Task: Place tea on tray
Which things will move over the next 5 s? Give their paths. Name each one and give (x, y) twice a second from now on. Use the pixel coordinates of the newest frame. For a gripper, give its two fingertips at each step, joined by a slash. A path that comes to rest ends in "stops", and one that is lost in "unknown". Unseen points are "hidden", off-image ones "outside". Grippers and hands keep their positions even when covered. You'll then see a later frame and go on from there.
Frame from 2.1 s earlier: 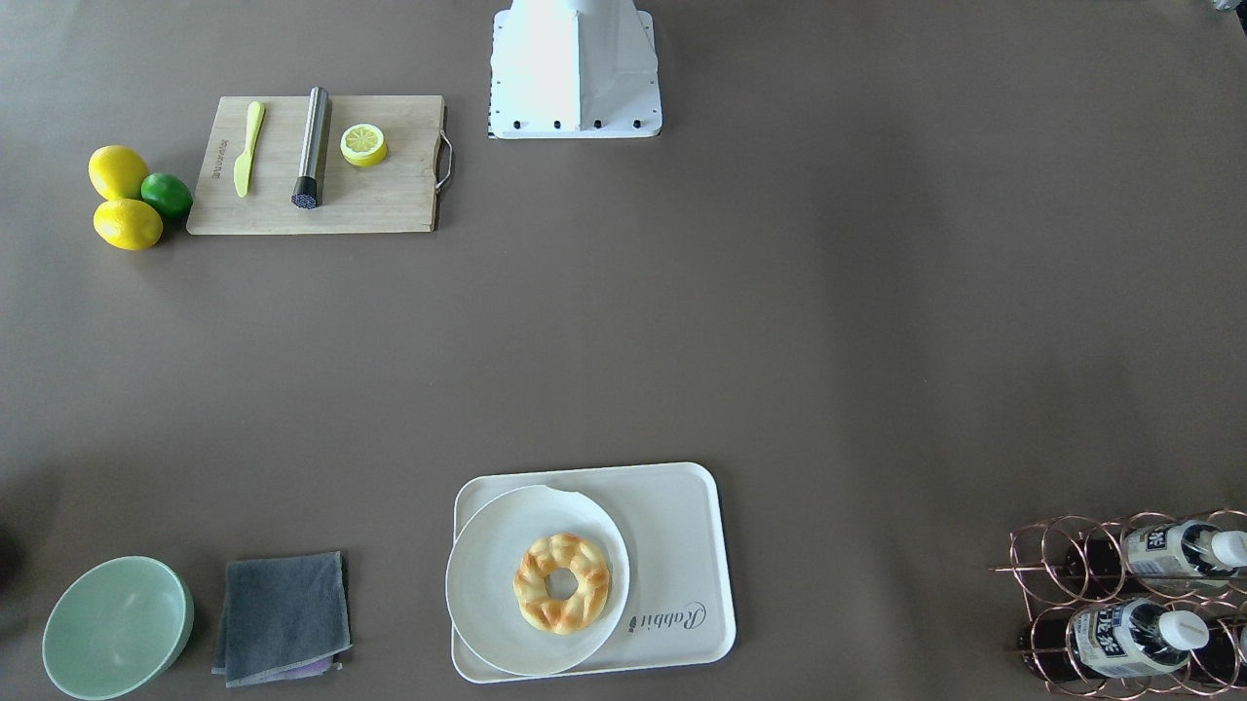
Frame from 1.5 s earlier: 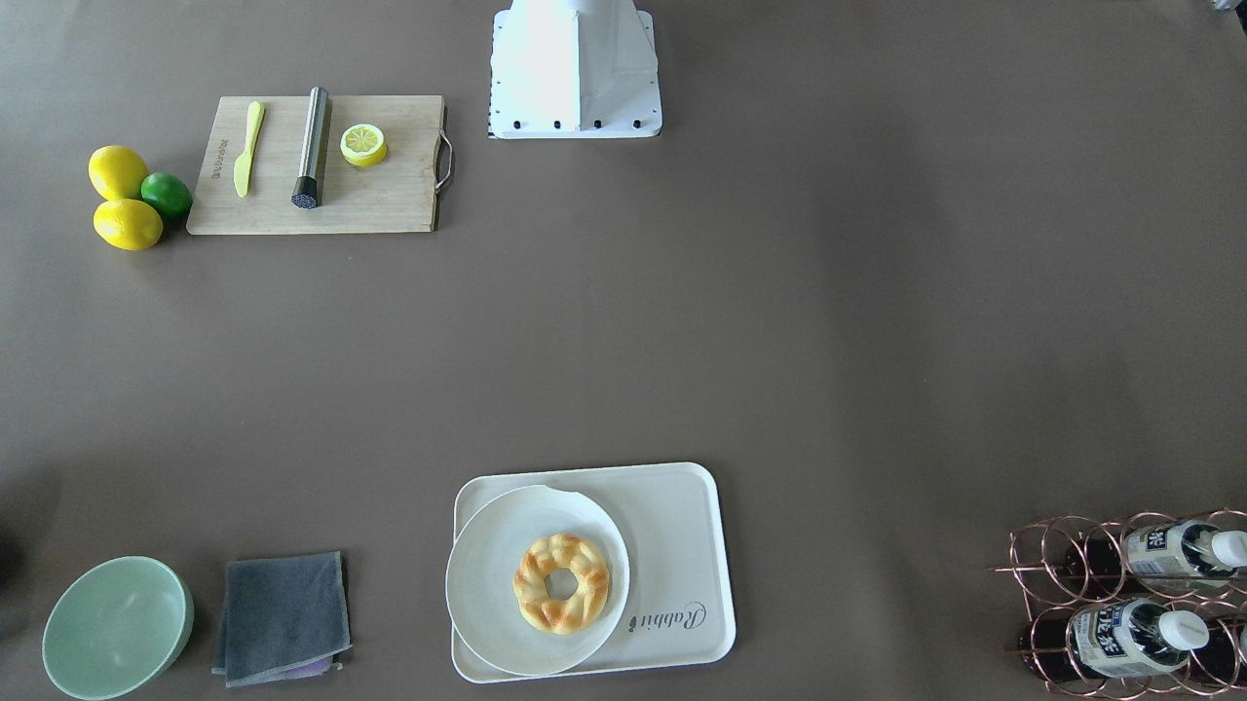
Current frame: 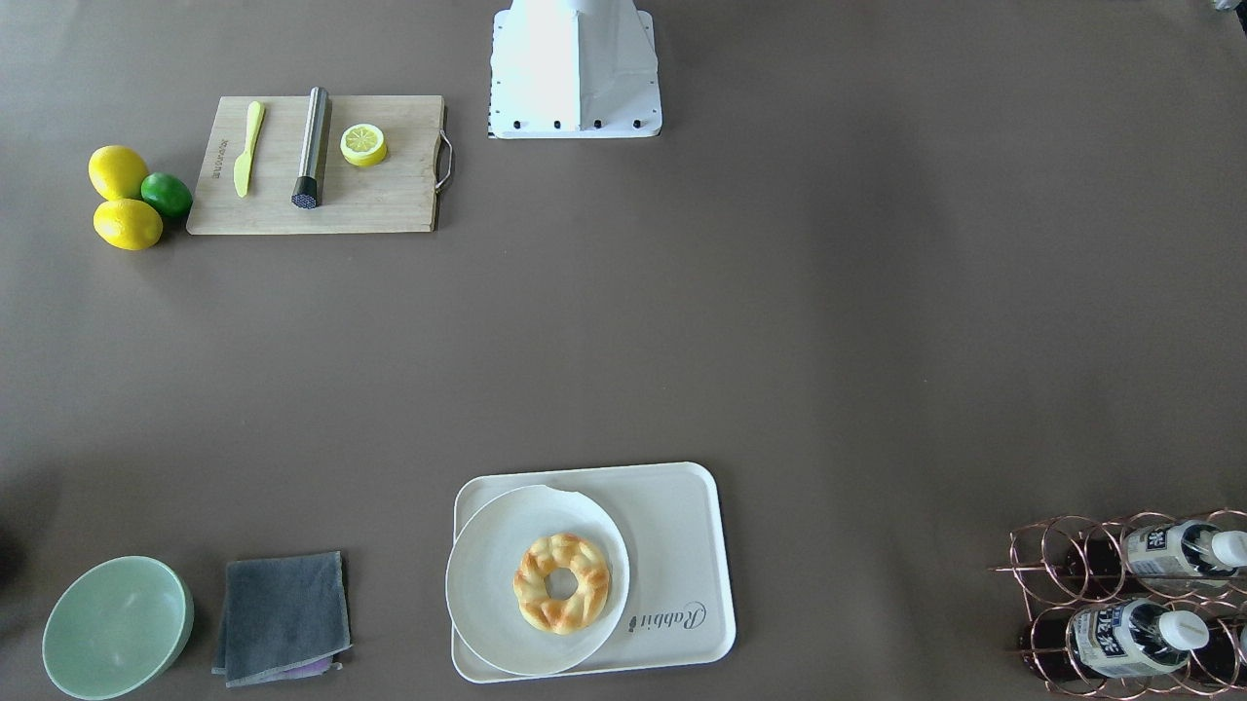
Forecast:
robot's left gripper: outside outside outside outside outside/(1226, 427) outside/(1232, 493) outside/(1210, 530) outside/(1207, 542) outside/(1207, 545) outside/(1192, 551) (1245, 557)/(1195, 552)

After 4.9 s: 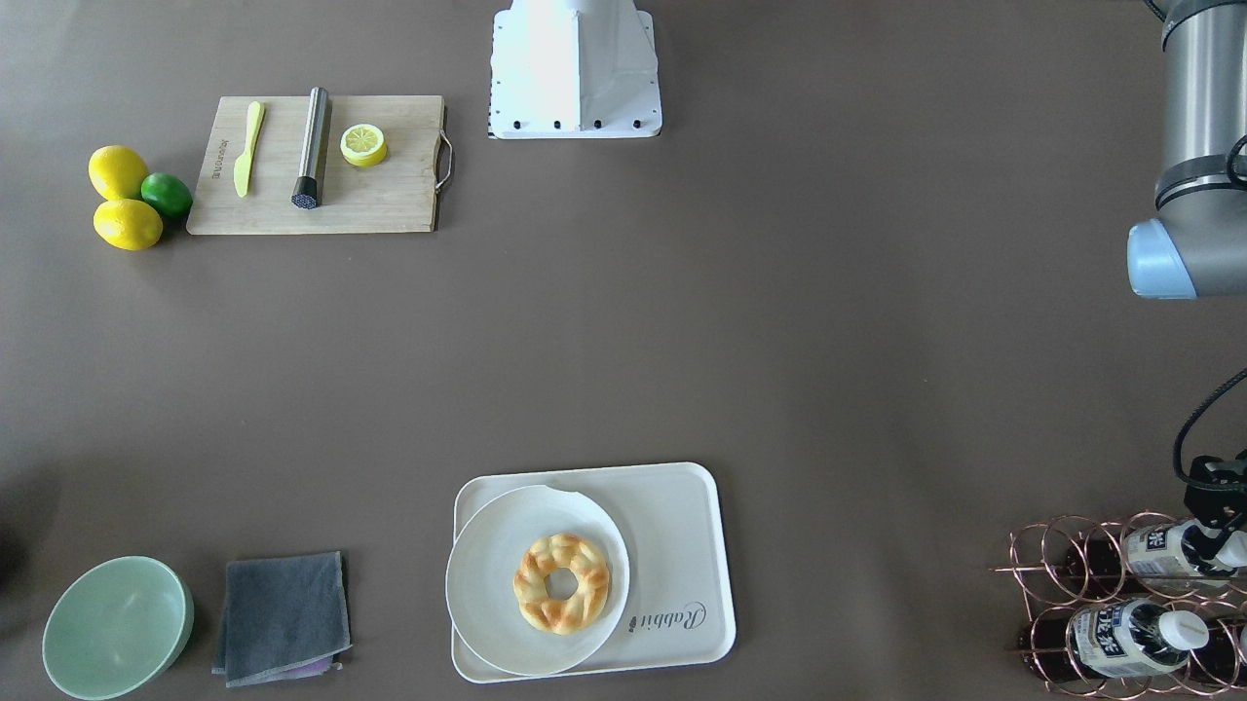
tea bottle with white cap: (1150, 557) (1150, 557) (1165, 553) (1188, 547) (1209, 538) (1185, 450) (1161, 361) (947, 305) (791, 278) (683, 267) (600, 261)
robot's left gripper: (1245, 557)/(1194, 553) outside/(1198, 552) (1245, 556)/(1204, 552) outside/(1245, 556) outside outside outside (1044, 241)/(1005, 221) (795, 242)/(763, 226) (639, 204)/(611, 191) (613, 217)/(588, 206)
robot's right gripper: outside outside outside outside outside outside outside outside (134, 249)/(50, 312) (242, 255)/(160, 315) (292, 256)/(212, 315)

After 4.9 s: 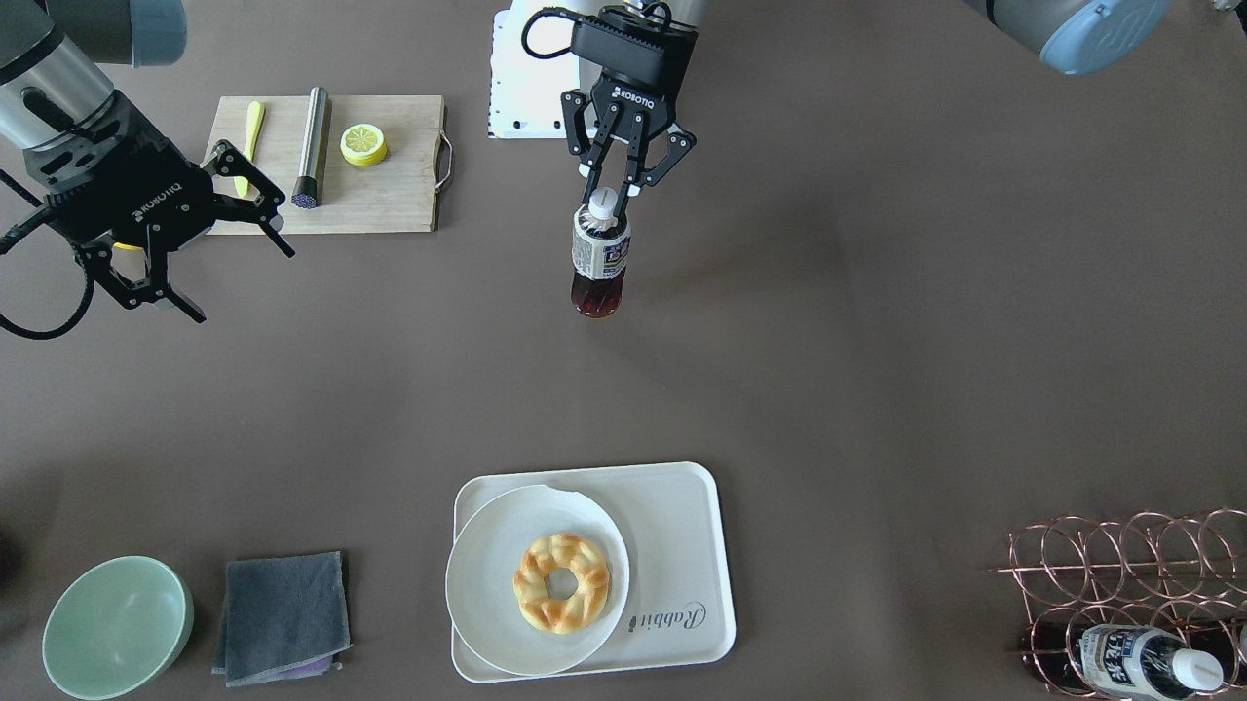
robot's left gripper: (615, 212)/(589, 201) (611, 226)/(586, 216) (610, 229)/(585, 218) (610, 233)/(585, 222) (624, 230)/(568, 205) (676, 215)/(601, 178) (940, 250)/(860, 220) (1152, 262)/(1067, 239) (1201, 261)/(1115, 239) stops
robot's right gripper: (289, 255)/(209, 315) (297, 255)/(217, 315) (305, 256)/(227, 315) (310, 255)/(232, 314) (310, 255)/(233, 314) (363, 252)/(287, 310) (499, 226)/(428, 280) (590, 185)/(525, 237) (615, 180)/(553, 226) (617, 193)/(558, 233) (617, 200)/(561, 236)

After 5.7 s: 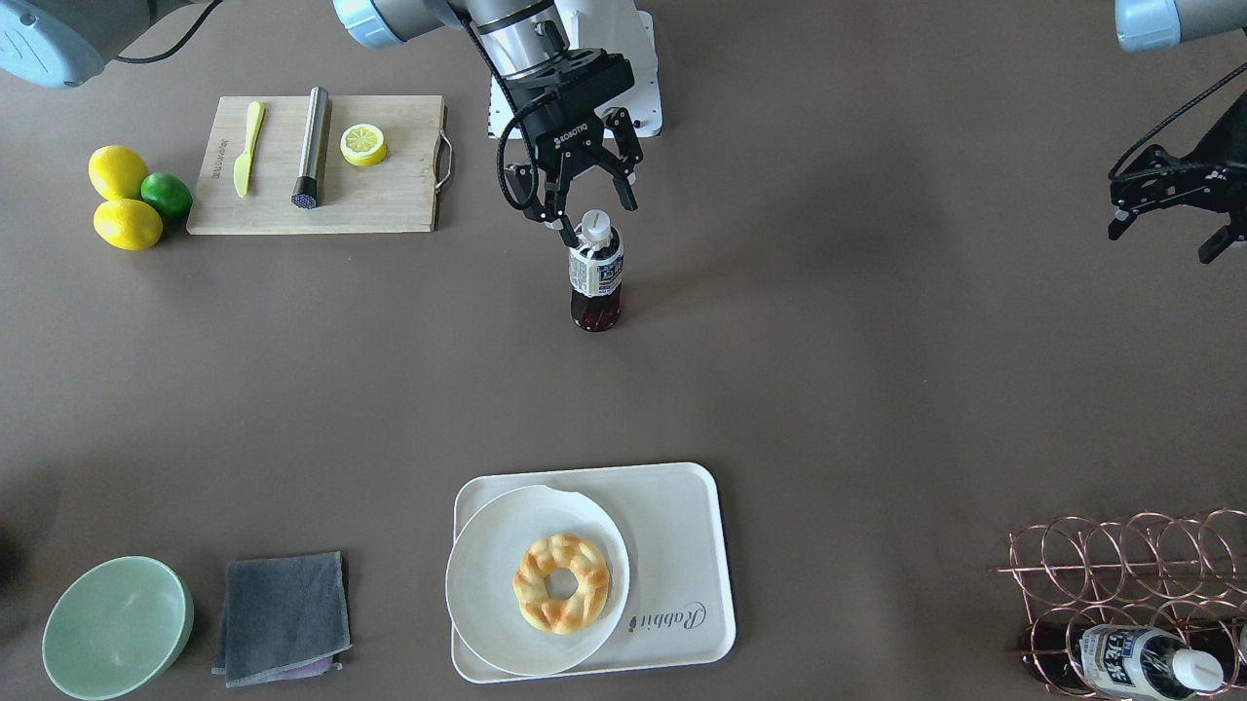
tea bottle with white cap: (596, 273) (597, 274) (603, 280) (614, 296) (638, 339) (668, 412) (677, 456) (687, 500) (695, 541) stops
robot's left gripper: (1200, 258)/(1115, 235) (1199, 257)/(1114, 234) (1199, 257)/(1114, 233) (1243, 245)/(1159, 228) outside outside outside stops
robot's right gripper: (631, 209)/(578, 244) (627, 216)/(582, 245) (620, 227)/(597, 242) (626, 240)/(601, 256) (660, 286)/(633, 303) (699, 374)/(669, 391) (734, 475)/(704, 492) (739, 522)/(709, 539) (735, 526)/(705, 544) stops

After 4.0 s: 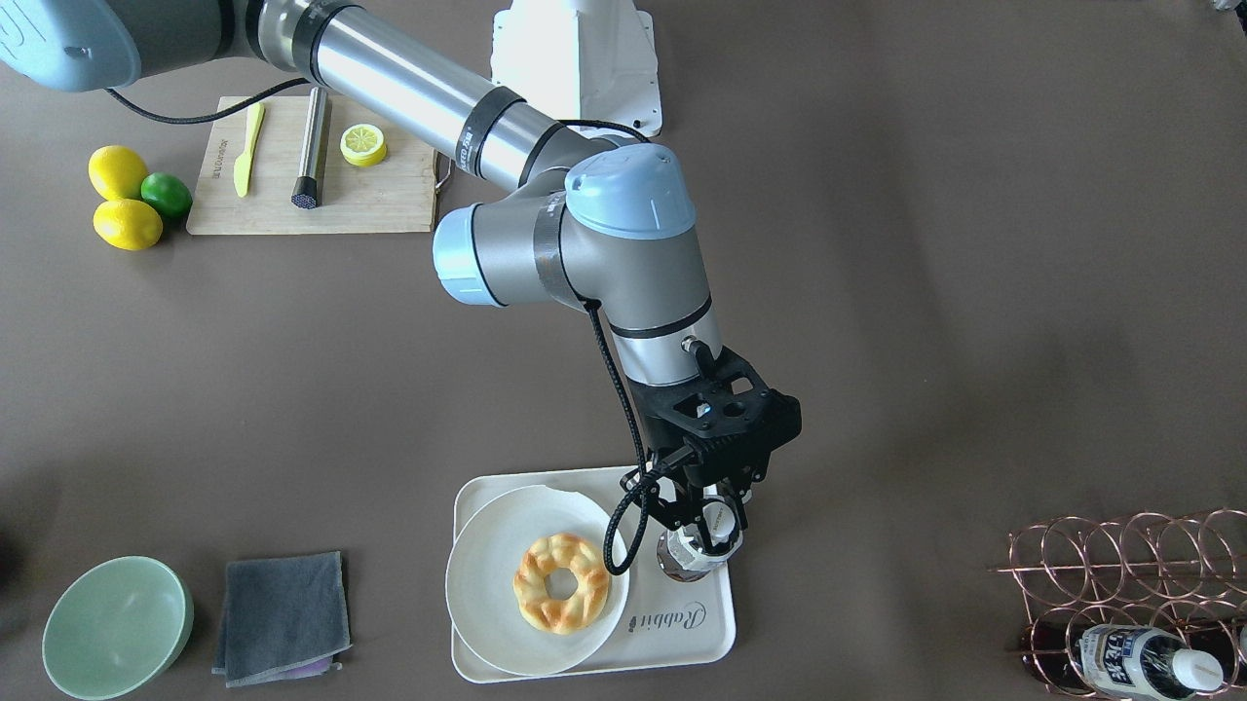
robot's left gripper: outside outside outside outside outside outside outside outside/(1240, 175) stops
robot's right gripper: (735, 526)/(705, 544) (729, 527)/(700, 544) (728, 526)/(699, 543) (758, 507)/(685, 546) (773, 458)/(672, 500) (507, 400)/(399, 425) (143, 330)/(45, 336) outside outside outside outside

